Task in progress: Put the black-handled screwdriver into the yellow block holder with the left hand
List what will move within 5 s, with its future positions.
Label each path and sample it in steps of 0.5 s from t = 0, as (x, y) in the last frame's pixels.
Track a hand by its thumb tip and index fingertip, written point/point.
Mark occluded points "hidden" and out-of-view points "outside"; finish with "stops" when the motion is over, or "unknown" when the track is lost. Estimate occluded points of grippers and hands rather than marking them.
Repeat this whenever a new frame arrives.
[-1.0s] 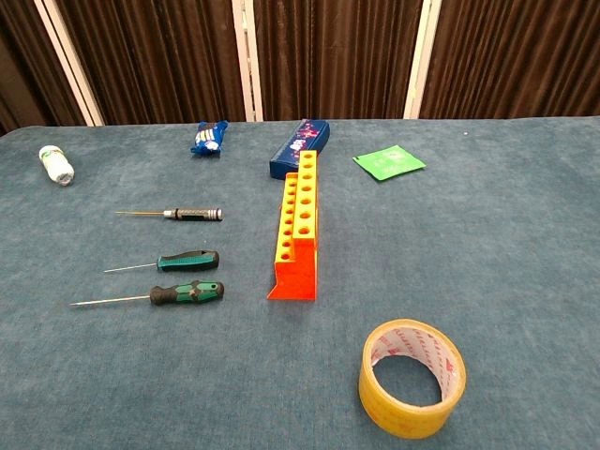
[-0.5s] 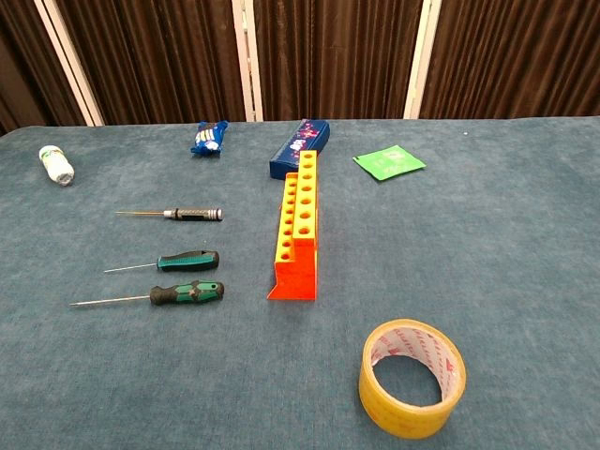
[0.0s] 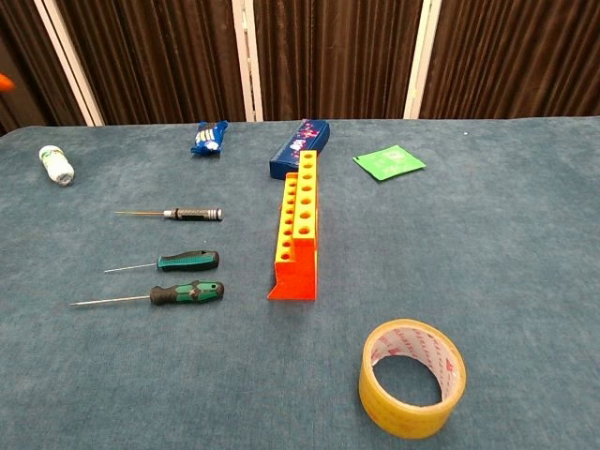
black-handled screwdriver: (176, 214) (176, 214) (176, 214) (176, 214) (176, 214) (176, 215) (205, 187) (268, 109) (311, 63) (313, 79) (314, 97)
left robot hand: (0, 131)/(13, 87) (132, 167)/(148, 134) (177, 197)/(183, 178) (195, 212)/(199, 195) (204, 220)/(206, 204) (205, 223)/(206, 208) (232, 186)/(230, 172) (288, 85)/(279, 72) (323, 21)/(307, 10) (322, 39)/(307, 27) (326, 59)/(310, 49)

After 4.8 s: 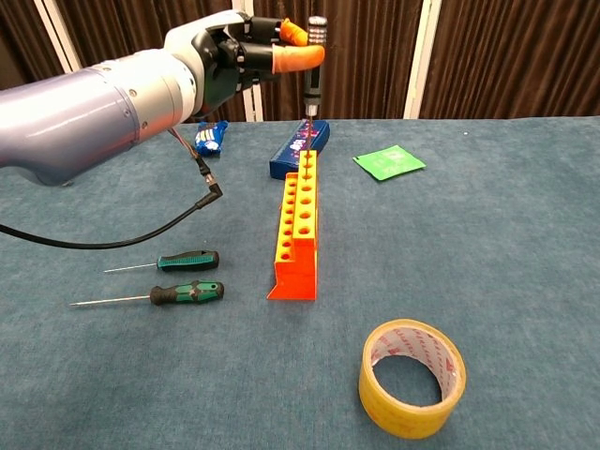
black-handled screwdriver: (312, 92) (316, 104) (322, 114) (314, 143) (311, 160) (309, 174) (309, 177) (307, 179) stops
left robot hand: (323, 53)/(308, 42) (329, 67)/(312, 58) (334, 82)/(319, 71) (327, 112)/(314, 101) (323, 130)/(311, 118) (322, 144)/(309, 132) (322, 149)/(309, 136) (319, 150)/(307, 139) (315, 152)/(311, 124) (312, 129)/(311, 76) (228, 110)/(238, 22)

